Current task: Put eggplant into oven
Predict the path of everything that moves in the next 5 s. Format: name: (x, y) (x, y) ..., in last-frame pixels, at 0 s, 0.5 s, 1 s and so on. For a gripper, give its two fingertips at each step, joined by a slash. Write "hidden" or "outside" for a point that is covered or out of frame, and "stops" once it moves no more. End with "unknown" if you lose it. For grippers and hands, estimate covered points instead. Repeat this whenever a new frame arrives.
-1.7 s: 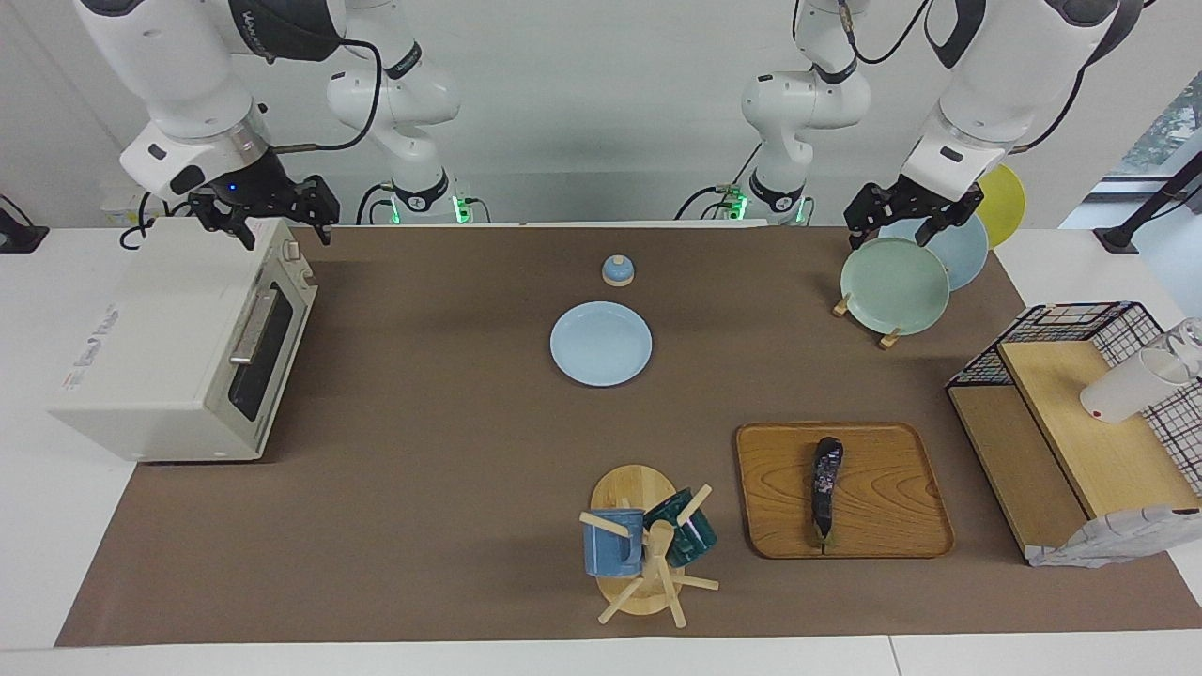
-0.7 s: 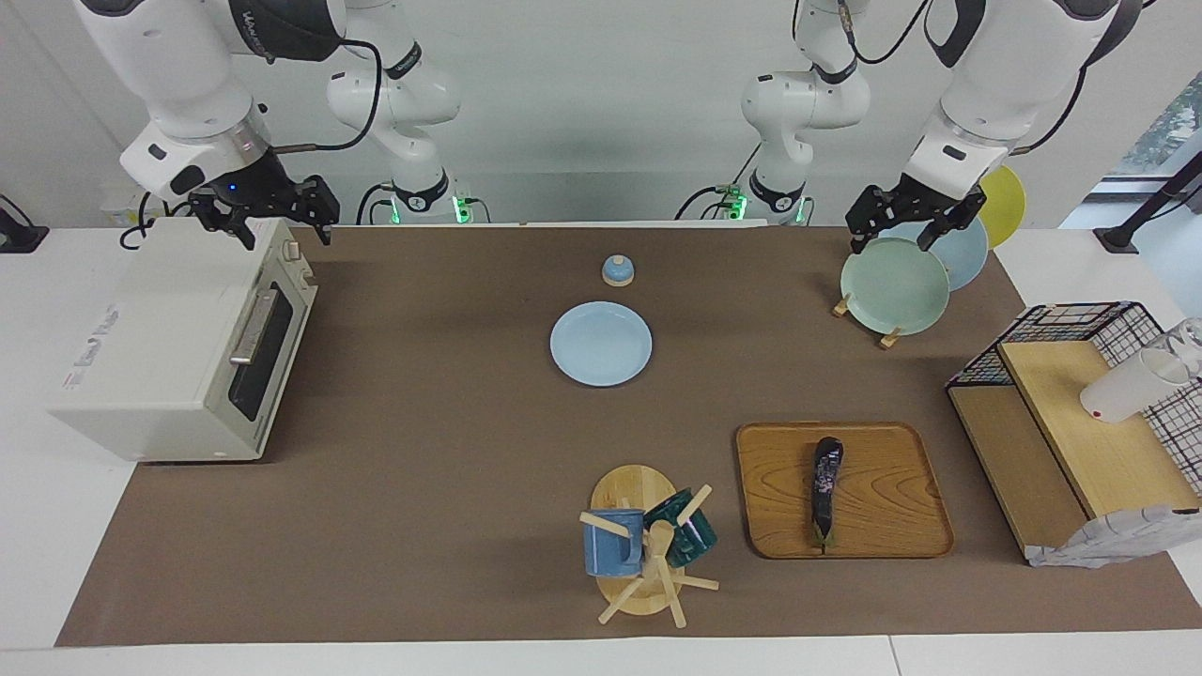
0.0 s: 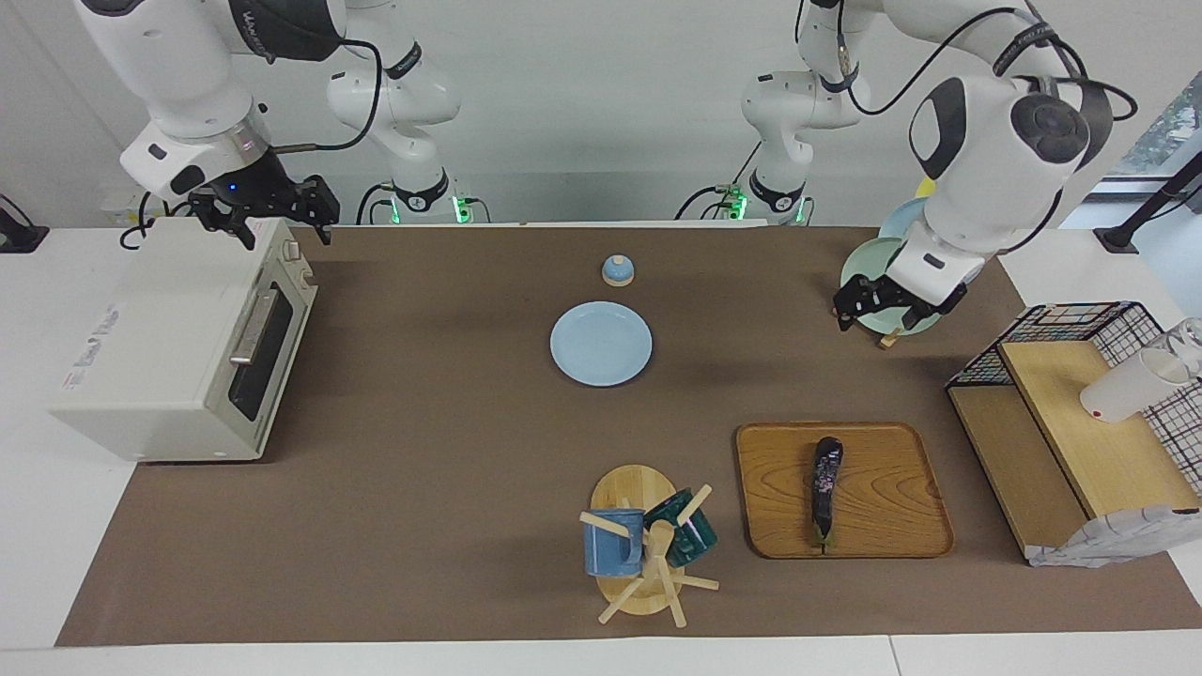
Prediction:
dark purple eggplant: (824, 490) (824, 490) (824, 490) (824, 490) (824, 490) (824, 491) (816, 459) (754, 401) (655, 350) (614, 346) (600, 352)
oven door with glass window: (267, 349) (267, 349) (267, 349) (267, 349) (267, 349) (267, 349) (267, 349) (267, 349) (267, 349) (277, 353) (296, 362)
robot's left gripper: (846, 332)/(905, 330) (827, 416)/(883, 422) (811, 453)/(865, 465) (803, 455)/(858, 469) (798, 458)/(851, 472) (809, 464)/(835, 471) (810, 437)/(836, 442) (735, 349)/(761, 352) (635, 318)/(660, 320) (593, 326)/(615, 329) (583, 340)/(605, 343)
robot's right gripper: (253, 244)/(323, 240) (253, 244)/(323, 240) (253, 244)/(323, 240) (253, 244)/(323, 240) (253, 244)/(323, 240) (265, 270)/(324, 263) (276, 299)/(279, 299) (258, 308)/(259, 308) (253, 318)/(254, 318) (264, 320)/(265, 320) (337, 344)/(337, 344)

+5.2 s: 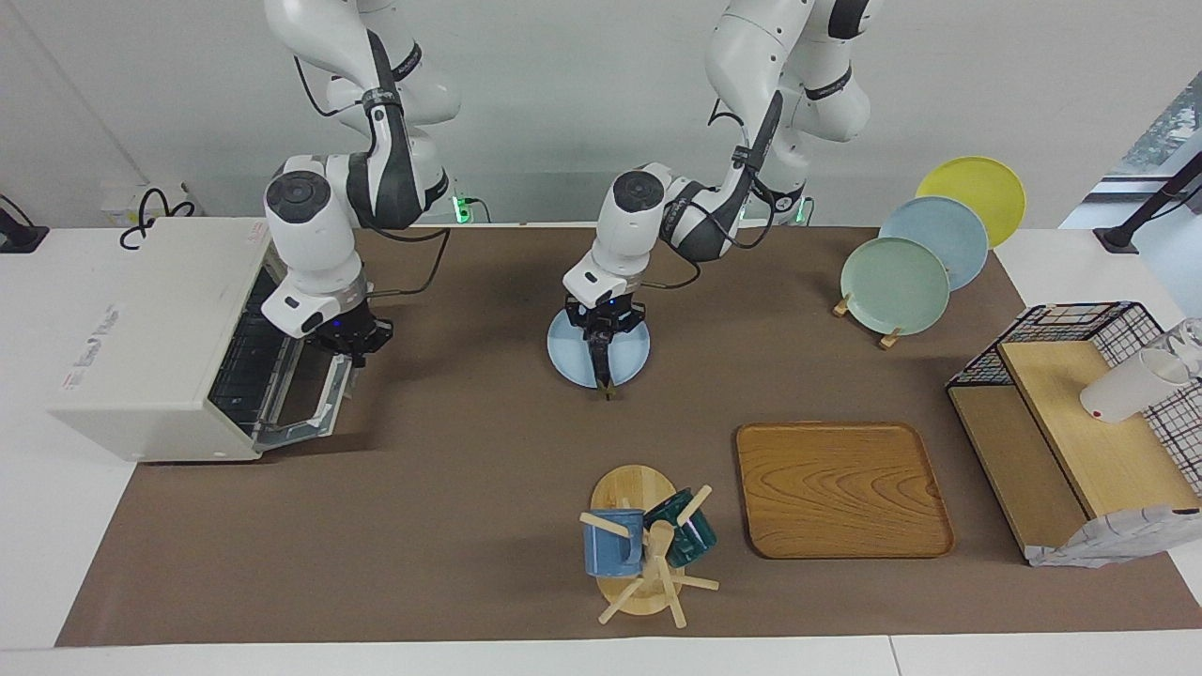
dark purple eggplant: (601, 353) (603, 349) (603, 349) (603, 349) (603, 349) (603, 349) (604, 349) (607, 348) (588, 345) (504, 340) (365, 337)
light blue plate: (599, 346) (595, 346) (595, 346) (595, 346) (595, 346) (595, 346) (596, 345) (598, 343) (580, 341) (491, 332) (352, 322)
robot's left gripper: (584, 340)/(605, 343) (587, 329)/(611, 332) (580, 325)/(627, 331) (689, 346)/(742, 350) (806, 347)/(863, 349) (845, 304)/(907, 304) (847, 280)/(909, 279) (849, 268)/(911, 267) (855, 267)/(918, 266) stops
robot's right gripper: (359, 364)/(359, 364) (375, 379)/(375, 379) (379, 385)/(380, 385) (394, 379)/(394, 379) (509, 333)/(529, 333) (641, 313)/(659, 312) (645, 338)/(663, 337) (635, 340)/(653, 338) (631, 336)/(633, 336) (559, 335)/(560, 335) (408, 322)/(409, 323)

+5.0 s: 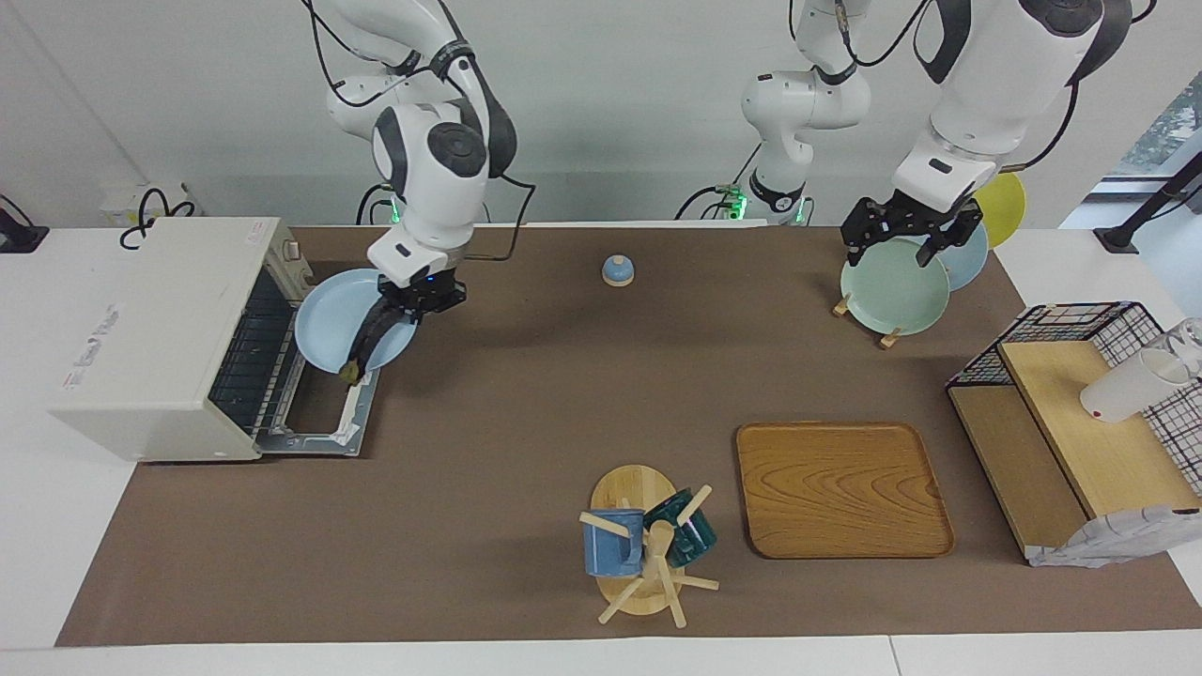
dark purple eggplant: (370, 336) (262, 354) (241, 359) (280, 362) (287, 363) (285, 364) (285, 364) (285, 364) (285, 364) (284, 362) (257, 364)
light blue plate: (355, 321) (276, 349) (261, 353) (267, 355) (267, 355) (265, 355) (265, 355) (265, 355) (265, 355) (263, 353) (241, 349)
oven door with glass window: (327, 379) (327, 379) (327, 379) (327, 379) (327, 379) (327, 379) (327, 379) (327, 379) (327, 379) (325, 377) (302, 364)
robot's right gripper: (413, 322)/(414, 322) (329, 340)/(331, 340) (315, 347)/(319, 347) (314, 340)/(332, 339) (379, 376)/(380, 375) (388, 385)/(388, 385) (381, 385)/(382, 385) (384, 388)/(385, 388) (384, 388)/(384, 388) (379, 386)/(380, 386) (337, 370)/(338, 370)

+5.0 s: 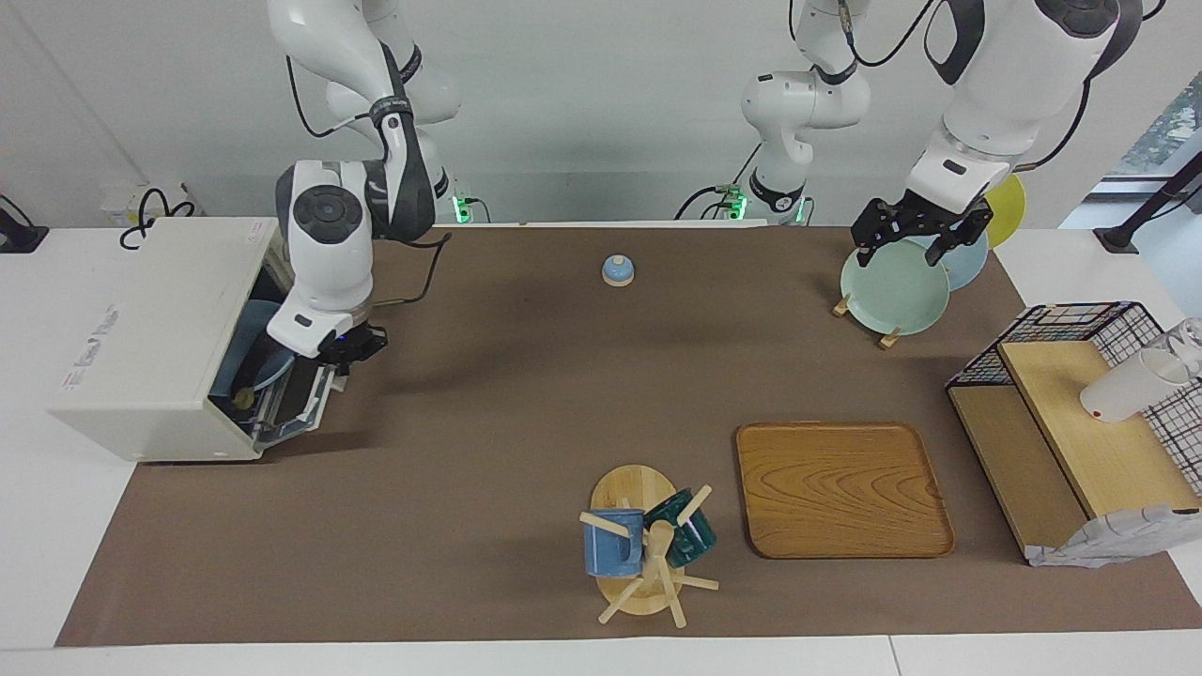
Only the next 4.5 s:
light blue plate: (242, 349) (217, 346) stops
oven door with glass window: (304, 364) (271, 351) stops
robot's right gripper: (341, 372)/(341, 372) (258, 348)/(259, 348) (268, 307)/(269, 307) (287, 284)/(301, 281) (267, 279)/(332, 270) (264, 271)/(333, 262) (265, 266)/(335, 258) (269, 265)/(339, 256) (268, 264)/(338, 256) (259, 260)/(329, 257)

